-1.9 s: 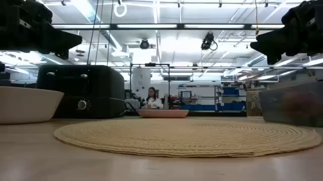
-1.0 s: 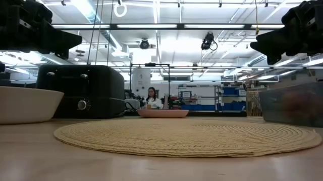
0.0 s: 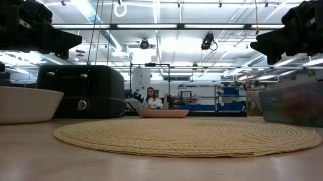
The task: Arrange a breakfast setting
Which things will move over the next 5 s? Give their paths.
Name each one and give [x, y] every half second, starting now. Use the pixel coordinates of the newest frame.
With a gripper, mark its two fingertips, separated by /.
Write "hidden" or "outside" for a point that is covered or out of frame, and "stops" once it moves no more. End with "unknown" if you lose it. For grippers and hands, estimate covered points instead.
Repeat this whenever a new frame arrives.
robot's left gripper: [84, 41]/[82, 40] [84, 35]/[83, 34] [83, 17]/[81, 14] outside outside outside outside outside [43, 18]/[46, 14] [36, 82]/[48, 81] [39, 104]/[51, 104]
robot's right gripper: [254, 40]/[248, 47] [254, 40]/[248, 47] [256, 15]/[250, 23] [254, 11]/[252, 21] outside outside outside outside outside outside outside

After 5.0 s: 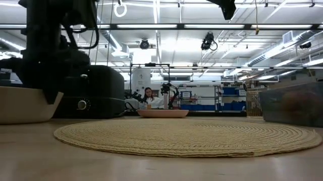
cream bowl: [9, 105] [10, 105] [40, 67] [118, 27] [149, 55] [180, 83] [185, 93] [183, 99] [183, 105] [190, 102] [190, 103]
robot's left gripper: [39, 104]/[51, 104] [37, 112]/[39, 112] [58, 60]/[58, 60] [93, 21]/[92, 20] [155, 56]/[154, 56] [152, 101]/[151, 101] [150, 104]/[148, 104] [148, 108]/[146, 109] [149, 108]/[145, 110] [162, 84]/[153, 87] [108, 21]/[96, 8]
robot's right gripper: outside outside outside outside [228, 1]/[223, 10] [235, 13]/[230, 22] [230, 17]/[224, 26] [228, 14]/[223, 24] [230, 12]/[224, 23] [225, 16]/[221, 27] [213, 74]/[214, 74]

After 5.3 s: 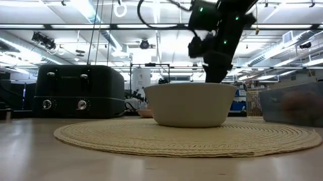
pink plate: [163, 113] [163, 113] [163, 113] [163, 113] [163, 113] [163, 113] [163, 113] [163, 113] [163, 113] [164, 113] [163, 101]
robot's left gripper: outside outside outside outside outside outside outside [164, 56]/[164, 53] [154, 99]/[152, 99] [148, 116]/[145, 117] [150, 114]/[150, 114]
robot's right gripper: [205, 98]/[206, 98] [194, 97]/[197, 100] [196, 51]/[196, 58] [237, 62]/[217, 66] [235, 93]/[214, 92] [223, 28]/[207, 33] outside outside outside outside outside

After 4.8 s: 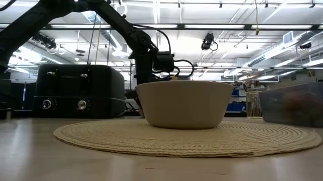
pink plate: [165, 113] [162, 83] [150, 22] [144, 2] [150, 4] [114, 54] [92, 101] [71, 109] [65, 130] [63, 138] [63, 138]
robot's left gripper: [149, 116]/[148, 117] [150, 89]/[150, 89] [123, 13]/[123, 13] outside [55, 21]/[52, 21] [30, 74]/[28, 75] [49, 99]/[46, 100] [15, 108]/[9, 109] [3, 109]/outside [67, 40]/[45, 39] outside
robot's right gripper: outside outside/[220, 8] [219, 8]/[218, 12] outside/[222, 6] outside outside outside outside outside [232, 10]/[240, 22] [246, 27]/[253, 34]

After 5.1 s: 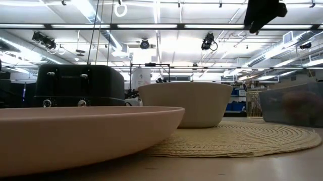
pink plate: [63, 138] [63, 138] [63, 138] [63, 138] [63, 138] [63, 138] [67, 138] [94, 141] [149, 150] stops
robot's right gripper: [245, 28]/[250, 35] [224, 26]/[229, 33] [214, 25]/[218, 32] [214, 24]/[219, 33] [213, 24]/[218, 33] [214, 23]/[218, 33] [216, 20]/[218, 31] outside outside outside/[136, 15] outside/[219, 65]

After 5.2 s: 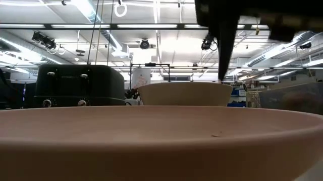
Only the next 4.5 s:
pink plate: [149, 150] [104, 147] [65, 144] [60, 143] stops
gray and orange granola bag: hidden hidden hidden [20, 29] [49, 25] [67, 22] [78, 20] [73, 15] [77, 5] [145, 1]
robot's right gripper: [318, 122]/[219, 90] [248, 138]/[173, 94] [191, 78]/[144, 42] outside outside outside/[119, 3] outside/[127, 7] outside outside outside

